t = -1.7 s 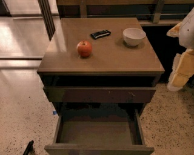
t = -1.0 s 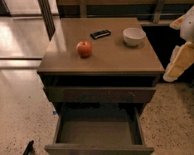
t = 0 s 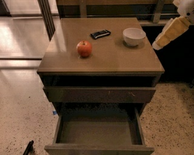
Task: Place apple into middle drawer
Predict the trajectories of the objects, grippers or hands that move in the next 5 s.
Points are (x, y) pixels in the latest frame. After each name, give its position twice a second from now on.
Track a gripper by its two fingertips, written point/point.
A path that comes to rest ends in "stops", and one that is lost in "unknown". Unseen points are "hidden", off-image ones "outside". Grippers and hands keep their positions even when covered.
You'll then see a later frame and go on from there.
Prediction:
robot gripper with yellow fingers: (156, 47)/(158, 40) (151, 48)/(154, 41) (136, 47)/(138, 40) (115, 46)/(117, 39) (104, 47)/(106, 39) (100, 50)/(102, 42) (100, 55)/(102, 47) (98, 57)/(100, 50) (93, 56)/(95, 48) (88, 54)/(90, 46) (85, 53)/(86, 45)

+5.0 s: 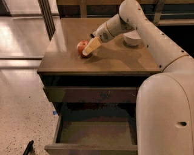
red apple: (85, 49) (85, 48) (85, 47) (86, 46) (88, 46) (91, 43) (99, 34) (97, 34) (96, 36) (103, 43) (114, 60)
robot gripper with yellow fingers: (85, 53)/(86, 45) (83, 52)/(84, 43) (82, 51)/(82, 42) (81, 50)/(81, 42) (83, 50)/(83, 42) (87, 48)/(86, 39) (93, 39)/(92, 31) (89, 40)/(89, 30) (88, 42)/(88, 32) (94, 48)/(94, 39) (105, 64)/(105, 55)

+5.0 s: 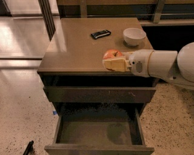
red apple: (114, 60) (117, 69) (119, 82) (120, 96) (121, 107) (120, 114) (119, 115) (118, 121) (116, 124) (115, 126) (115, 127)
robot gripper with yellow fingers: (105, 64)/(105, 55) (109, 73)/(109, 64) (111, 84)/(111, 77) (112, 97)/(113, 91) (112, 107)/(114, 102) (112, 113)/(114, 109) (111, 114)/(113, 110) (111, 120)/(113, 116) (110, 123)/(112, 119) (109, 125)/(111, 122) (109, 125)/(111, 122)

